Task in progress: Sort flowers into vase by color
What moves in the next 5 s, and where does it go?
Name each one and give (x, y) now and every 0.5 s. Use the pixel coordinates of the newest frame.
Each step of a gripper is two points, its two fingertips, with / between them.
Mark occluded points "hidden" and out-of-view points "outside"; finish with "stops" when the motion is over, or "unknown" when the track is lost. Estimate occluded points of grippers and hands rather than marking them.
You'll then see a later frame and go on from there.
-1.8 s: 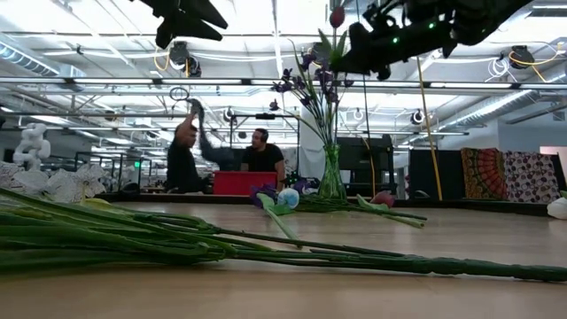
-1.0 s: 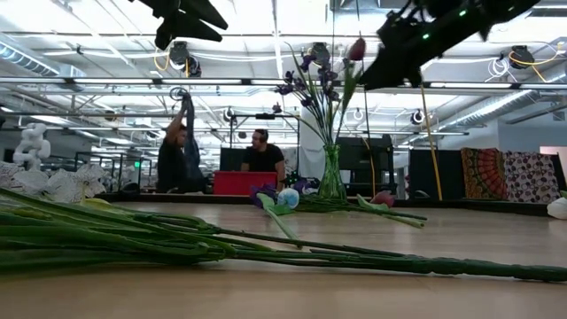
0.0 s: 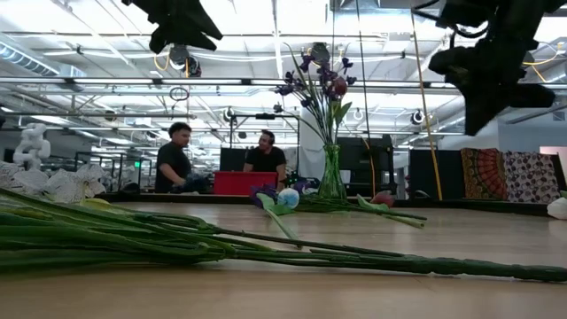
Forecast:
white tulip: (558, 209) (558, 209) (558, 209) (558, 209) (463, 131) (344, 34) (311, 4) (284, 4) (284, 4) (237, 4) (177, 3)
robot's left gripper: (215, 49)/(220, 39) (208, 62)/(214, 53) (200, 70)/(205, 61) (200, 69)/(206, 60) (206, 62)/(211, 52) (240, 7)/outside outside outside outside outside outside
robot's right gripper: (468, 137)/(468, 137) (552, 153)/(554, 153) outside outside (497, 185)/(497, 185) (351, 44)/(351, 44) outside outside outside (284, 10)/(285, 12) (321, 21)/(324, 29)

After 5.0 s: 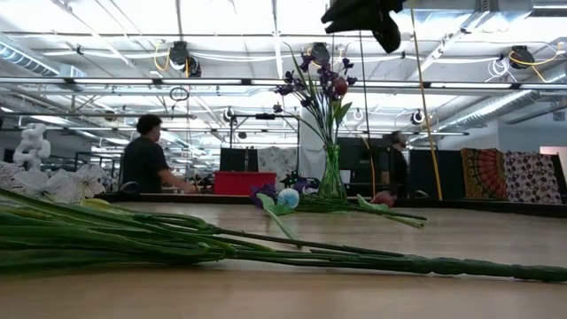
white tulip: (177, 3) (133, 5) (71, 9) hidden hidden hidden hidden hidden hidden hidden hidden
robot's right gripper: (321, 21)/(324, 29) (351, 18)/(353, 26) outside (342, 31)/(342, 31) (320, 43)/(320, 43) (317, 38)/(317, 38) (313, 29)/(313, 29) stops

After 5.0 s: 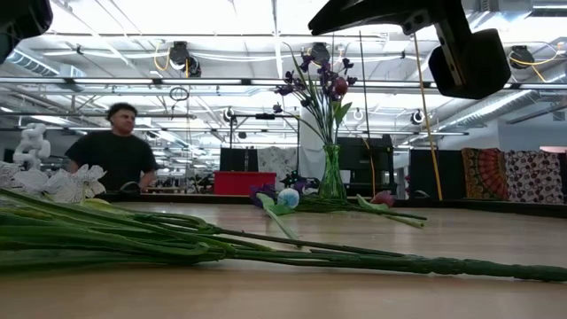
purple flower bunch: (323, 202) (323, 202) (323, 202) (323, 202) (323, 202) (323, 202) (323, 202) (321, 201) (308, 99) (337, 31) (361, 31)
robot's left gripper: outside (3, 10)/outside (66, 33)/(65, 32) (119, 72)/(118, 71) (142, 82)/(141, 82) (148, 87)/(148, 87) (152, 90)/(152, 90) stops
robot's right gripper: (311, 29)/(311, 29) (313, 39)/(313, 39) (292, 81)/(292, 81) (271, 118)/(271, 118) (265, 124)/(270, 129) (320, 168)/(331, 172) (327, 215)/(339, 214) (333, 214)/(333, 213) (316, 91)/(316, 91) (335, 38)/(335, 38) (359, 43)/(359, 43)

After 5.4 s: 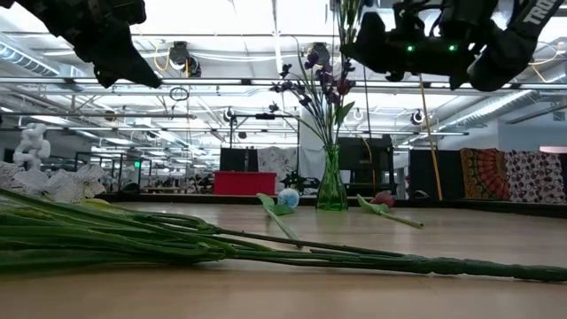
purple flower bunch: (348, 40) (346, 58) (344, 71) (343, 83) (342, 94) (345, 100) (349, 103) stops
green glass vase: (331, 180) (331, 180) (335, 180) (340, 180) stops
robot's right gripper: (340, 50)/(340, 50) (336, 76)/(336, 76) (333, 97)/(333, 98) (332, 123)/(333, 123) (332, 119)/(335, 121) (330, 116)/(339, 121) (347, 109)/(360, 116) (367, 125)/(381, 137) (378, 149)/(387, 157) (384, 145)/(385, 145) (376, 183)/(386, 185)

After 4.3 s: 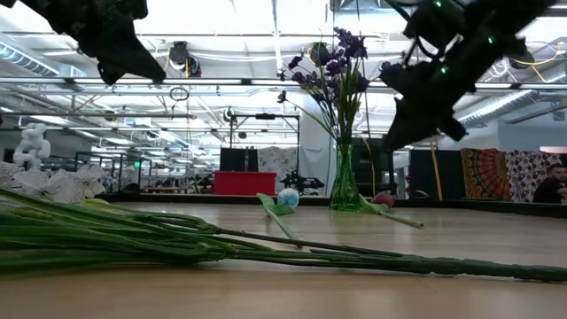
red tulip: (388, 209) (388, 209) (388, 209) (400, 209) (441, 189) (425, 101) (382, 65) (370, 40) (362, 44) (353, 64) (352, 77)
robot's right gripper: (383, 148)/(386, 150) (373, 163)/(377, 164) (370, 202)/(390, 205) (391, 225)/(407, 223) (454, 197)/(455, 197) (412, 81)/(412, 81) (381, 69)/(381, 69) (369, 29)/(369, 29) (358, 38)/(358, 38) (348, 66)/(348, 66) (340, 93)/(340, 93)

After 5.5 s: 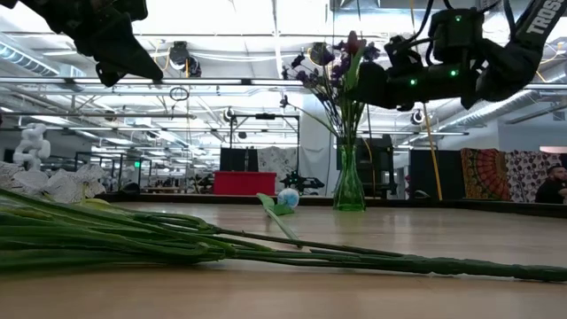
blue and white tulip: (282, 214) (282, 214) (282, 214) (282, 214) (282, 214) (282, 214) (281, 208) (270, 154) (237, 3) (200, 2) (185, 3)
robot's left gripper: (161, 76)/(160, 76) (161, 76)/(161, 76) (156, 83)/(155, 83) (123, 79)/(123, 79) (109, 68)/(109, 68) (87, 59)/(86, 58) (81, 58)/(80, 58) (108, 43)/(108, 42) outside outside outside
robot's right gripper: (344, 96)/(348, 97) (346, 95)/(354, 97) (386, 83)/(394, 90) (386, 96)/(386, 96) (319, 109)/(319, 109) (257, 167)/(264, 168) (260, 216)/(278, 217) (246, 137)/(246, 137) outside outside outside

